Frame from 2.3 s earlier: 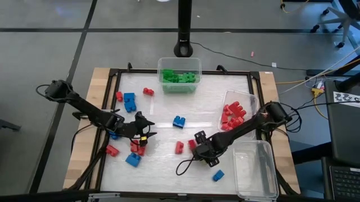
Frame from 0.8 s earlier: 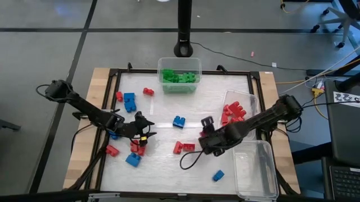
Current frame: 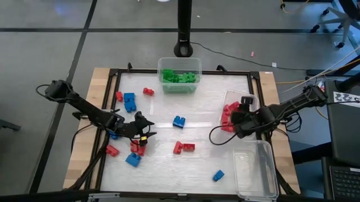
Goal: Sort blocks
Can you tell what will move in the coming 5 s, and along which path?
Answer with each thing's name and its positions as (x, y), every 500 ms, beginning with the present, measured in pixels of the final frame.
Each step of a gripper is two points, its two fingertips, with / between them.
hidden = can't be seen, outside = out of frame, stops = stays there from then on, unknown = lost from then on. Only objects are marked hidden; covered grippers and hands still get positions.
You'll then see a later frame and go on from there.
red block: (189, 148) (189, 148) (189, 148) (189, 148) (189, 148) (189, 148) (191, 144) (196, 134) (214, 119) (231, 109) (233, 112)
robot's right gripper: (234, 115)/(235, 109) (232, 122)/(234, 109) (206, 133)/(205, 119) (191, 147)/(188, 133) (191, 150)/(188, 137) (190, 151)/(188, 139) (189, 148)/(189, 143) (192, 142)/(191, 137) (212, 119)/(212, 114) (235, 112)/(236, 106) (235, 116)/(236, 106)

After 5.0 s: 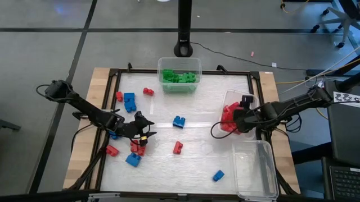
red block: (178, 148) (178, 148) (178, 148) (178, 148) (177, 148) (177, 148) (199, 132) (222, 117) (234, 113) (229, 116) (228, 116)
robot's right gripper: (235, 116)/(236, 106) (204, 129)/(204, 114) (185, 148)/(179, 134) (181, 154)/(172, 142) (181, 156)/(172, 147) (178, 151)/(174, 146) (189, 141)/(185, 136) (219, 116)/(218, 109) (234, 117)/(235, 108) (217, 116)/(219, 101) (194, 136)/(192, 121)

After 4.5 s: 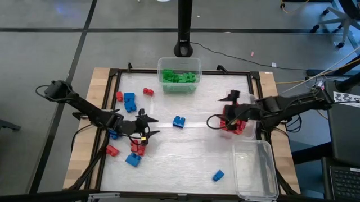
red block: (141, 150) (141, 150) (141, 150) hidden hidden hidden hidden (158, 141) (169, 130) (171, 125) (171, 124)
robot's left gripper: (159, 121)/(160, 131) (160, 125)/(159, 135) (142, 127)/(145, 135) (140, 138)/(145, 145) (141, 142)/(146, 149) (143, 143)/(146, 148) (148, 143)/(149, 147) (161, 136)/(161, 140) (171, 125)/(171, 129) (172, 119)/(172, 124) (172, 119)/(172, 124)
robot's right gripper: (217, 116)/(219, 101) (194, 136)/(192, 121) (184, 139)/(182, 126) (184, 139)/(181, 126) (184, 139)/(181, 126) (183, 139)/(181, 126) (183, 139)/(181, 126) (183, 139)/(181, 126) (181, 135)/(180, 122) (175, 131)/(174, 115) (168, 137)/(164, 121)

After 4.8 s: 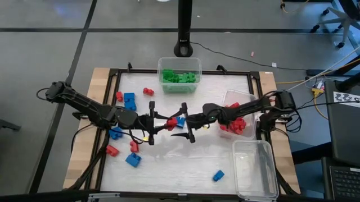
red block: (171, 124) (171, 124) (175, 121) (198, 109) hidden (231, 107) (231, 109) hidden hidden hidden hidden
red block: (134, 146) (134, 146) (134, 146) (134, 146) (134, 146) (134, 146) (134, 146) (134, 146) (134, 146) (139, 141) (143, 137)
robot's left gripper: (172, 119)/(172, 124) (172, 120)/(172, 125) (170, 117)/(170, 126) (155, 119)/(155, 128) (151, 119)/(153, 127) (151, 117)/(153, 126) (136, 132)/(139, 139) (130, 140)/(136, 144) (131, 145)/(137, 148) (132, 144)/(139, 147) (135, 141)/(139, 144)
robot's right gripper: (171, 135)/(168, 119) (167, 134)/(164, 123) (167, 130)/(165, 124) (193, 109)/(193, 103) (230, 102)/(232, 96) (232, 110)/(235, 98) (228, 108)/(232, 94) (227, 108)/(231, 94) (228, 110)/(231, 97) (226, 110)/(230, 97) (225, 110)/(228, 96)

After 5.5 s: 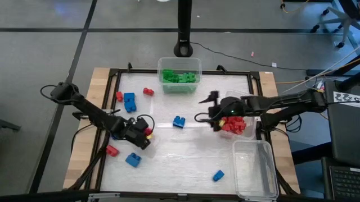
red block: (147, 132) (156, 135) (162, 137) (162, 138) (163, 139) (176, 128) (214, 106) (234, 104) (237, 109) (237, 111) (237, 112)
robot's left gripper: (146, 131)/(149, 135) (163, 134)/(163, 140) (163, 134)/(163, 140) (163, 136)/(163, 142) (163, 135)/(163, 142) (156, 126)/(157, 134) (154, 119)/(156, 127) (155, 117)/(157, 124) (154, 110)/(157, 118) (149, 92)/(152, 97) (149, 87)/(150, 93)
robot's right gripper: (201, 119)/(199, 103) (175, 135)/(170, 122) (166, 144)/(159, 133) (164, 145)/(157, 138) (163, 141)/(160, 138) (174, 131)/(172, 128) (214, 107)/(213, 102) (236, 106)/(238, 99) (228, 115)/(231, 103) (206, 125)/(207, 113) (204, 127)/(204, 115)

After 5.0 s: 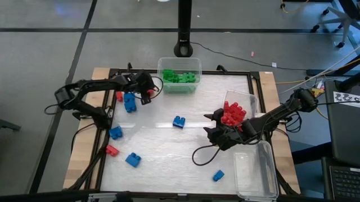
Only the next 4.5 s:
red block: (148, 91) hidden hidden (159, 100) (168, 111) (176, 114) (178, 114) (187, 108) (220, 98) hidden
robot's left gripper: (149, 87)/(150, 93) (148, 91)/(149, 97) (146, 93)/(147, 96) (159, 96)/(159, 100) (173, 109)/(173, 114) (181, 111)/(181, 116) (182, 111)/(181, 117) (170, 101)/(170, 112) (144, 91)/(148, 99) (133, 93)/(139, 100)
robot's right gripper: (204, 127)/(204, 115) (203, 128)/(203, 117) (203, 129)/(202, 117) (200, 130)/(200, 119) (183, 121)/(184, 108) (171, 122)/(174, 107) (171, 117)/(172, 111) (178, 112)/(179, 106) (217, 96)/(218, 91) (239, 106)/(241, 101)

